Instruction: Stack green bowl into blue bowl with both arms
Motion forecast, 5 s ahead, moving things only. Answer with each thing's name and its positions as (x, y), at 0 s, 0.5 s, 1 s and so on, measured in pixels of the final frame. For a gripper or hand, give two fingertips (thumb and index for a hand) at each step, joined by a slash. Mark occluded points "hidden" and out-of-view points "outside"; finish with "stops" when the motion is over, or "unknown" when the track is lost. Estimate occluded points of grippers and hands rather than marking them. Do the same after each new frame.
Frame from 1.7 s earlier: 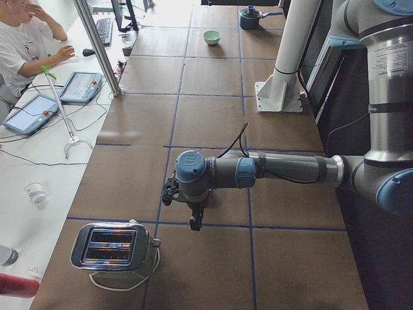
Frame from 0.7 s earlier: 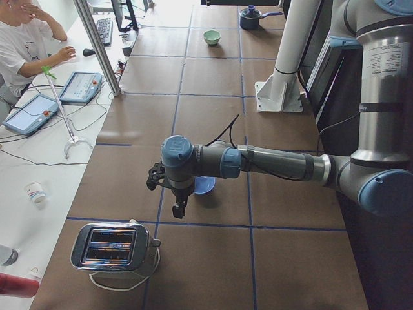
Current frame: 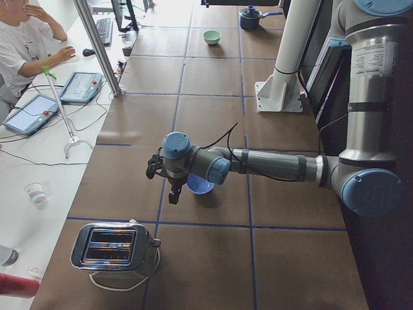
blue bowl: (201, 183) (201, 183) (201, 183) (194, 167) (192, 139) (199, 101) (203, 90) (207, 89) stops
hand on the left: (28, 13)/(23, 6) (29, 11)/(23, 5) (29, 9)/(23, 3) (29, 9)/(23, 2) (29, 9)/(24, 1) (30, 9)/(25, 2) (30, 9)/(24, 2) (29, 10)/(23, 3) (32, 10)/(29, 4) (37, 11)/(35, 6) (39, 11)/(39, 7)
robot's left gripper: (177, 201)/(183, 181) (189, 200)/(192, 182) (196, 199)/(198, 185) (196, 187)/(196, 186) (187, 145)/(187, 144) (200, 105)/(200, 104) (208, 98)/(208, 97) (209, 98)/(209, 96) (204, 107)/(204, 96) (188, 144)/(193, 131) (178, 207)/(187, 186)

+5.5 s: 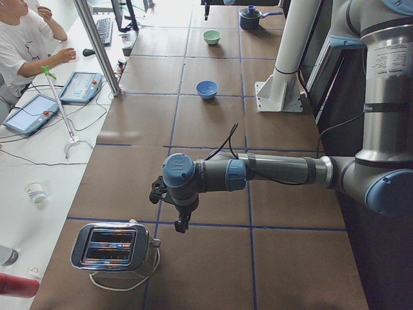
green bowl: (212, 37) (212, 38) (212, 38) (208, 42) (201, 50) (197, 59) (201, 71) (206, 83) (207, 86) stops
hand on the left: (38, 12)/(37, 7) (35, 12)/(32, 5) (31, 12)/(27, 3) (30, 12)/(24, 4) (29, 13)/(23, 7) (29, 14)/(23, 8) (30, 14)/(25, 7) stops
robot's right gripper: (206, 22)/(205, 19) (209, 33)/(209, 30) (212, 38)/(212, 36) (212, 37)/(212, 37) (203, 43)/(203, 43) (199, 61)/(200, 61) (207, 76)/(208, 75) (210, 80)/(211, 79) (211, 81)/(212, 80) (206, 79)/(210, 75) (195, 64)/(199, 58)

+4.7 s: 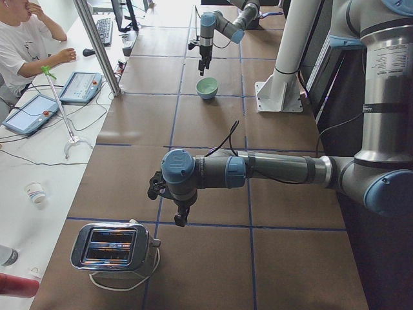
hand on the left: (30, 12)/(26, 5) (33, 11)/(29, 6) (36, 12)/(33, 7) (38, 12)/(38, 8) (39, 19)/(38, 18) (38, 28)/(35, 32) (38, 38)/(36, 43) (40, 47)/(40, 51) (43, 57)/(45, 59) (38, 42)/(39, 41) (32, 27)/(33, 23)
hand on the right: (69, 48)/(75, 51) (69, 48)/(75, 51) (69, 48)/(75, 51) (69, 48)/(75, 51) (69, 48)/(76, 51) (70, 48)/(76, 51) (69, 48)/(76, 51) (69, 48)/(75, 50) (68, 48)/(74, 49) (65, 43)/(67, 44) (62, 39)/(60, 39)
robot's left gripper: (185, 220)/(192, 197) (185, 223)/(191, 200) (185, 223)/(191, 200) (185, 223)/(191, 199) (189, 228)/(195, 204) stops
robot's right gripper: (202, 76)/(207, 70) (190, 53)/(192, 46) (191, 23)/(190, 18) (208, 9)/(207, 3) (213, 6)/(213, 1) stops

